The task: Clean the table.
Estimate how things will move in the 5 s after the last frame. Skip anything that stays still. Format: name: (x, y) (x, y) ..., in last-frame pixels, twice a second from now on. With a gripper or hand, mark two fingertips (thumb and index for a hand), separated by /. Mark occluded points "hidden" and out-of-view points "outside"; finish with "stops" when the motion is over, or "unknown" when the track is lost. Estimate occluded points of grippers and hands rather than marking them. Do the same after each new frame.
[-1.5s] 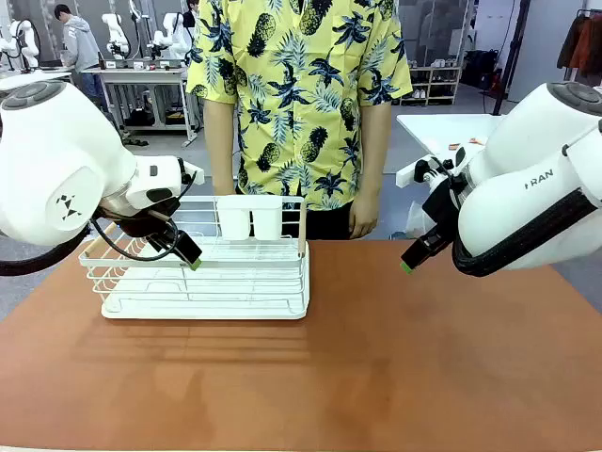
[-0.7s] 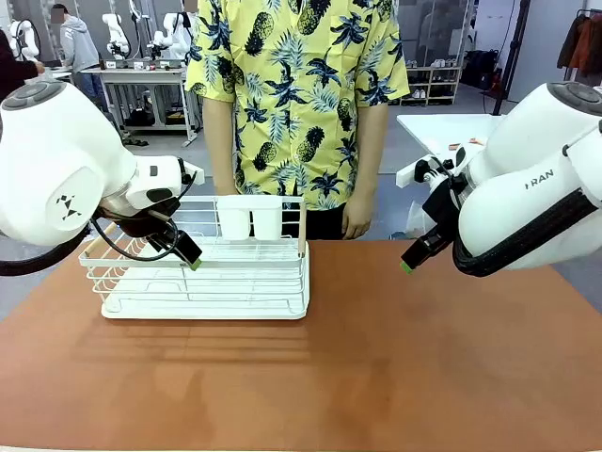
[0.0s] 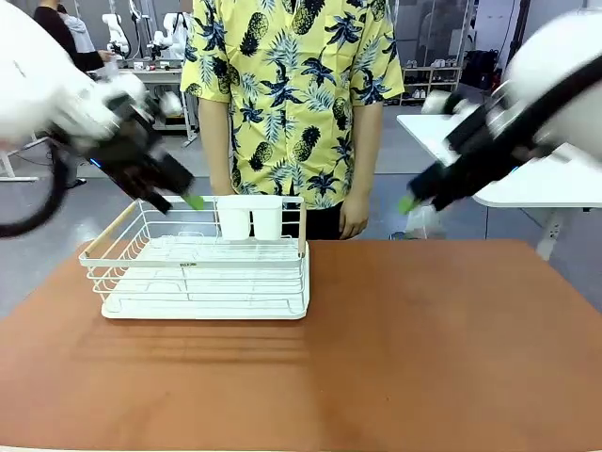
pink lint roller: hidden hidden (476, 144) (476, 144) (476, 144) (475, 142) (472, 138) (470, 134) (409, 138) (301, 142) hidden
hand on the left: (231, 224)/(227, 235) (230, 224)/(226, 235) (228, 223)/(224, 235) (225, 223)/(221, 235) (221, 225)/(216, 237) (243, 223)/(237, 234) (283, 218)/(277, 227) (323, 213)/(316, 221) (330, 209)/(323, 220) (289, 143)/(294, 167) (293, 148)/(292, 165)
hand on the right: (340, 231)/(341, 238) (339, 230)/(339, 238) (337, 229)/(338, 237) (335, 228)/(335, 236) (329, 211)/(331, 219) (354, 192)/(355, 200) (398, 170)/(397, 180) (442, 149)/(440, 160) (413, 152)/(415, 169) (308, 145)/(315, 160) (295, 149)/(299, 163)
robot's left gripper: (198, 212)/(169, 212) (11, 152)/(7, 197) outside outside stops
robot's right gripper: (436, 208)/(404, 209) (564, 174)/(568, 128) outside outside outside stops

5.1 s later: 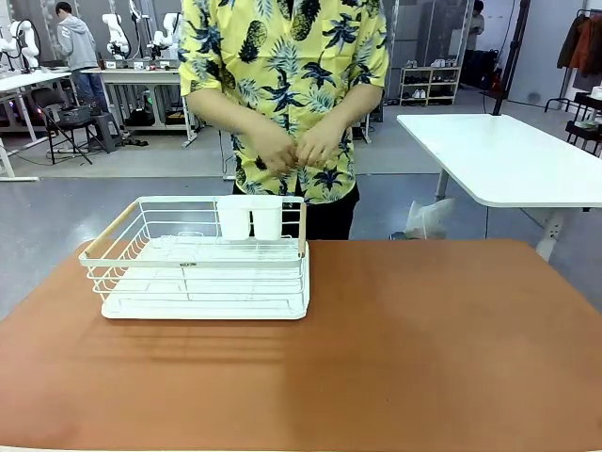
pink lint roller: hidden hidden (204, 152) (171, 164) (154, 170) (141, 175) (132, 177) (126, 179) (115, 176) stops
hand on the left: (296, 153)/(293, 168) (254, 150)/(243, 162) (212, 147)/(194, 157) (171, 158)/(153, 172) (156, 164)/(136, 180) (143, 168)/(122, 180) (134, 170)/(110, 177) (129, 171)/(104, 176) (119, 168)/(95, 172) stops
hand on the right: (297, 150)/(300, 165) (335, 188)/(339, 199) (373, 226)/(378, 234) (394, 228)/(395, 235) (377, 233)/(382, 240) (367, 233)/(371, 240) (359, 233)/(362, 240) stops
robot's left gripper: outside outside outside outside outside (13, 147)/outside (85, 134)/(56, 173) (96, 140)/(66, 177) (104, 142)/(74, 182) (101, 147)/(77, 180) (98, 152)/(87, 167)

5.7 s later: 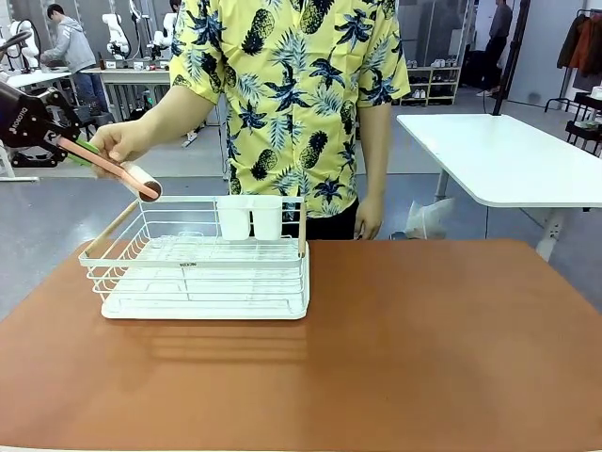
white wire dish rack: (198, 260) (198, 260) (198, 260) (232, 249) (290, 230) (343, 206) (366, 187) (333, 180) (273, 178) (281, 177) (289, 175)
pink lint roller: (118, 171) (118, 171) (118, 171) (118, 171) (118, 171) (118, 171) (118, 173) (122, 190) (130, 218) (142, 230) (155, 241)
hand on the left: (114, 157)/(96, 172) (136, 199)/(130, 218) (143, 227)/(131, 238) (160, 221)/(145, 236) (209, 207)/(192, 227) (242, 196)/(237, 215) (265, 174)/(265, 199) (246, 162)/(244, 189) (199, 162)/(197, 183) (209, 160)/(205, 181) (218, 159)/(213, 180)
hand on the right: (356, 233)/(358, 240) (351, 234)/(355, 241) (328, 233)/(334, 248) (335, 222)/(345, 243) (368, 205)/(386, 228) (406, 186)/(415, 209) (423, 170)/(433, 192) (393, 166)/(404, 185) (340, 167)/(344, 184) (349, 164)/(352, 182) (358, 162)/(359, 181)
robot's left gripper: (95, 154)/(92, 160) (97, 153)/(91, 162) (97, 153)/(91, 162) (97, 153)/(91, 162) (97, 153)/(91, 162) (97, 153)/(91, 162) (97, 153)/(91, 162) (93, 157)/(84, 165) (117, 192)/(108, 196) (123, 197)/(115, 201) (139, 210)/(131, 214)

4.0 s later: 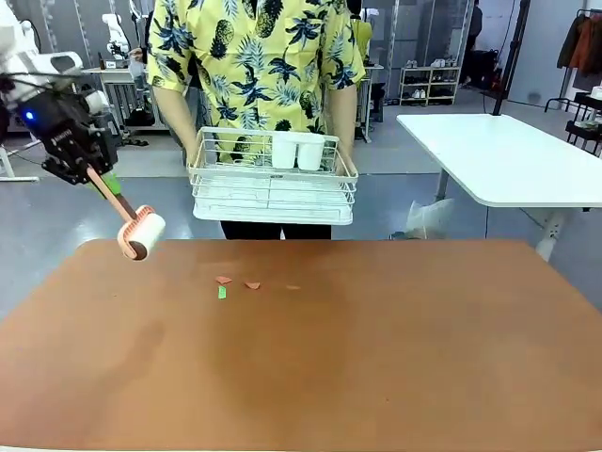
white wire dish rack: (273, 178) (281, 177) (289, 175) (296, 174) stops
pink lint roller: (130, 218) (142, 230) (155, 241) (166, 252) (173, 264) (180, 271) (193, 273) (226, 269) (246, 247) (265, 224) (261, 201)
red paper scrap: (253, 285) (253, 285) (253, 285) (253, 285) (253, 285) (253, 285) (253, 285) (256, 280) (269, 254) (283, 227) (274, 203)
hand on the left: (199, 162)/(197, 183) (209, 160)/(205, 181) (218, 159)/(213, 180) (226, 157)/(220, 179) (226, 158)/(221, 180) (225, 159)/(220, 181) stops
hand on the right: (340, 167)/(344, 184) (349, 164)/(352, 182) (358, 162)/(359, 181) (365, 160)/(365, 180) (365, 161)/(365, 181) (363, 163)/(363, 182) stops
robot's left gripper: (117, 192)/(108, 196) (123, 197)/(115, 201) (139, 210)/(131, 214) (153, 230)/(146, 235) (159, 243)/(153, 248) (165, 251)/(159, 256) (179, 252)/(173, 257) (216, 254)/(209, 259) (263, 254)/(256, 259) (284, 222)/(276, 227) (272, 180)/(263, 184)

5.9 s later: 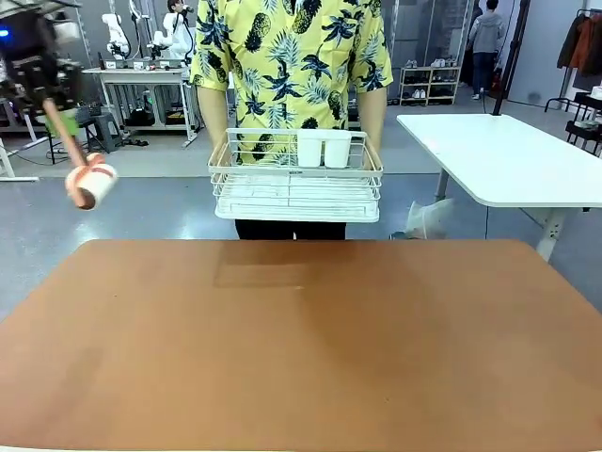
white wire dish rack: (296, 177) (293, 178) (287, 181) (283, 202) (291, 245) (295, 263) stops
pink lint roller: (82, 165) (74, 177) (75, 170) (75, 170) (75, 170) (75, 170) (76, 170) (86, 162) (106, 155) (101, 190) (105, 227)
red paper scrap: (102, 171) (95, 183) (96, 177) (96, 177) (96, 177) (96, 177) (96, 177) (98, 175) hidden hidden hidden
hand on the left: (223, 160)/(218, 182) (222, 161)/(215, 183) (217, 164)/(209, 186) (208, 184)/(198, 205) (203, 217)/(190, 235) (219, 228)/(209, 241) (244, 227)/(238, 239) (243, 226)/(236, 238) (212, 215)/(207, 229) (224, 215)/(220, 229) (246, 218)/(244, 233)
hand on the right: (367, 163)/(368, 183) (366, 164)/(368, 184) (361, 167)/(364, 187) (363, 187)/(368, 208) (388, 225)/(398, 252) (393, 235)/(400, 257) (380, 229)/(383, 240) (359, 227)/(361, 238) (329, 216)/(332, 229) (333, 216)/(334, 229) (345, 219)/(344, 232)
robot's left gripper: (69, 137)/(58, 139) (64, 143)/(53, 146) (64, 141)/(53, 143) (64, 141)/(53, 144) (64, 141)/(53, 144) (64, 141)/(53, 144) (64, 141)/(53, 144) (74, 135)/(62, 138) (103, 120)/(97, 127) (80, 181)/(78, 188) (96, 207)/(93, 214)

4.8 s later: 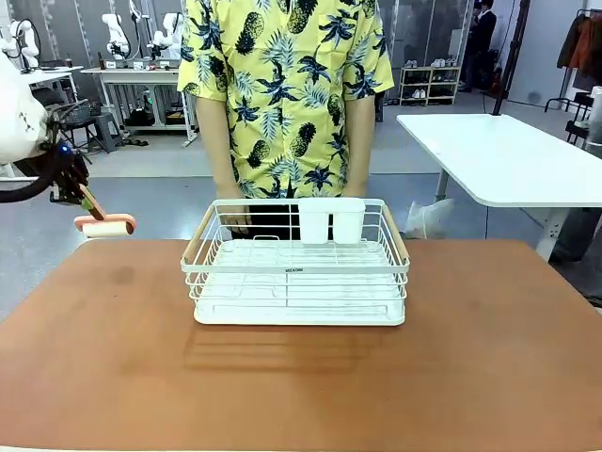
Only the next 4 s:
pink lint roller: (103, 218) (108, 241) (107, 251) (106, 255) (104, 263) (103, 271) (102, 276) stops
robot's left gripper: (91, 200)/(89, 207) (97, 223)/(94, 230) (97, 228)/(88, 241) (94, 222)/(75, 248) (80, 209)/(55, 233) (80, 203)/(55, 226) stops

